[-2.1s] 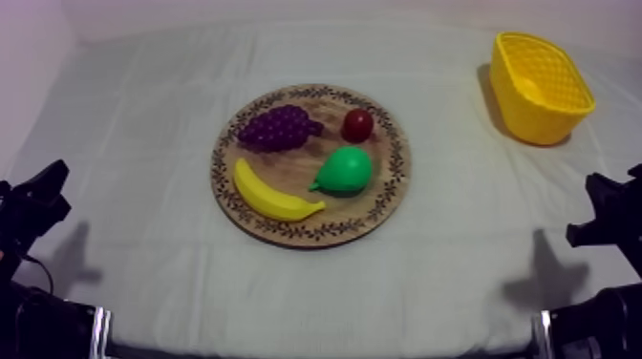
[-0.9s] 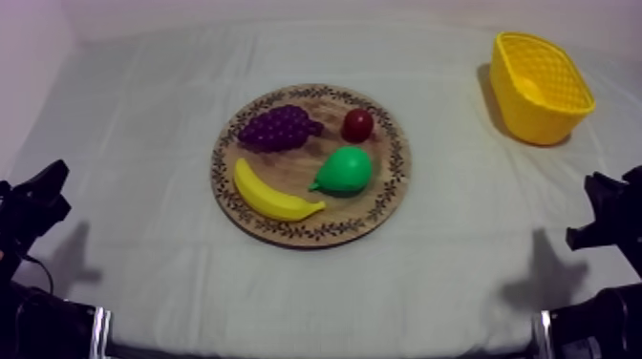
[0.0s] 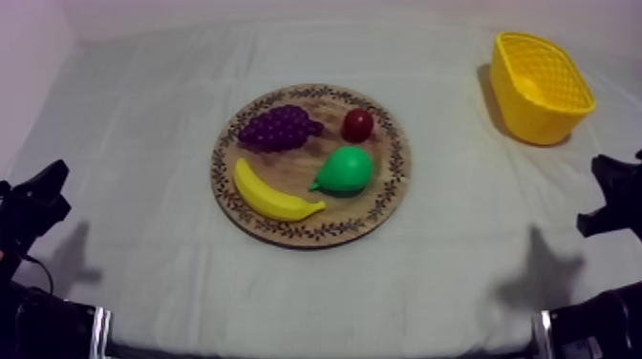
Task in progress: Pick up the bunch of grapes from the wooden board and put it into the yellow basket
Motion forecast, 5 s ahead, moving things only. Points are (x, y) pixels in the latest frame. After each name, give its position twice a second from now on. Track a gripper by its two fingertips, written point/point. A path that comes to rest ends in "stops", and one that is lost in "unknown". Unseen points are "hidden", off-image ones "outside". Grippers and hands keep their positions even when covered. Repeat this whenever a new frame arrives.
robot's right gripper: (603, 169)/(604, 169) (602, 97)/(602, 96) (538, 44)/(539, 44) (459, 19)/(459, 18) (375, 12)/(375, 11) (318, 26)/(319, 25) (305, 42)/(306, 41) (302, 68)/(303, 64) (293, 90)/(306, 48) (299, 112)/(309, 65) (299, 142)/(304, 97)

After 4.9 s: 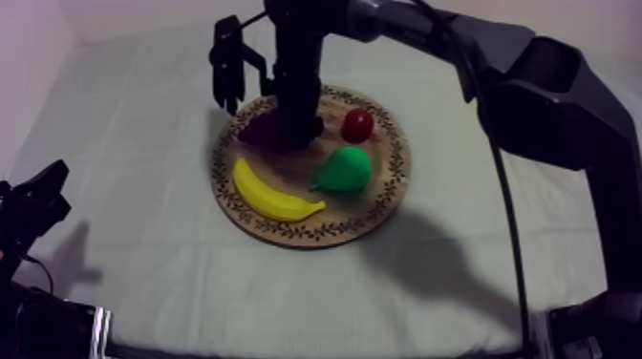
purple bunch of grapes: (279, 129) (275, 137) (285, 89) (351, 41) (420, 3) (505, 1) (533, 23) (547, 51) (549, 75) (547, 94) (547, 98)
robot's right gripper: (300, 137)/(306, 92) (297, 152)/(299, 114) (306, 112)/(313, 79) (340, 48)/(354, 15) (416, 10)/outside (498, 6)/outside (546, 36)/(580, 33) (541, 77)/(574, 73) (527, 83)/(570, 75) (543, 67)/(586, 60) (572, 69)/(610, 63)

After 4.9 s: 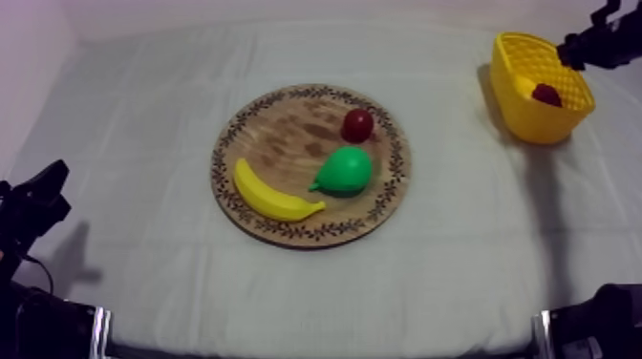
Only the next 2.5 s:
robot's right gripper: (567, 64)/(605, 58) (586, 99)/(620, 94) (583, 150)/(605, 144) (583, 173)/(586, 172) (584, 181)/(585, 181) (585, 187)/(586, 187)

